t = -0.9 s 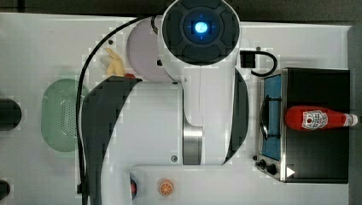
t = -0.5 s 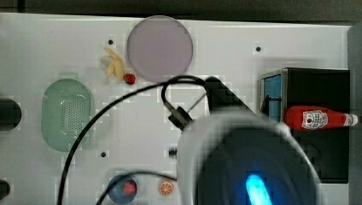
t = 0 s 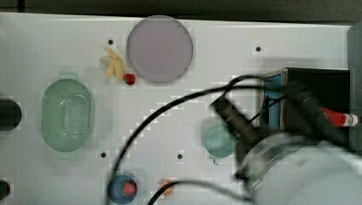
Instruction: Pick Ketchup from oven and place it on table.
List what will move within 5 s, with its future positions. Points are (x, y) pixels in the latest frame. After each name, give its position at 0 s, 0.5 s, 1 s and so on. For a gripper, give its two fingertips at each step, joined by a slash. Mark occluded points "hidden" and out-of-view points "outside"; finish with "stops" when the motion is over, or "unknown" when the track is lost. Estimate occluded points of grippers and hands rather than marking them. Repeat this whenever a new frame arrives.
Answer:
red ketchup bottle: (318, 118) hidden (318, 118) (318, 116) (316, 113) (315, 111) (310, 107) (307, 107) (307, 110) stops
gripper: (260, 149)/(230, 109) (315, 127)/(303, 93) (328, 129)/(321, 98) (325, 126)/(325, 96) (315, 127)/(315, 102) (314, 124)/(313, 102) (326, 118)/(317, 95) (285, 79)/(265, 60) (198, 87)/(175, 77) (188, 105)/(168, 96) (199, 121)/(184, 112)

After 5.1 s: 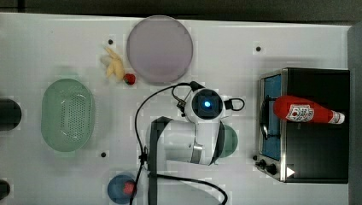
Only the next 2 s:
gripper: (204, 121)/(188, 111) (206, 126)/(186, 113) (207, 116)/(186, 98) (236, 111)/(207, 78) (248, 110)/(221, 74)

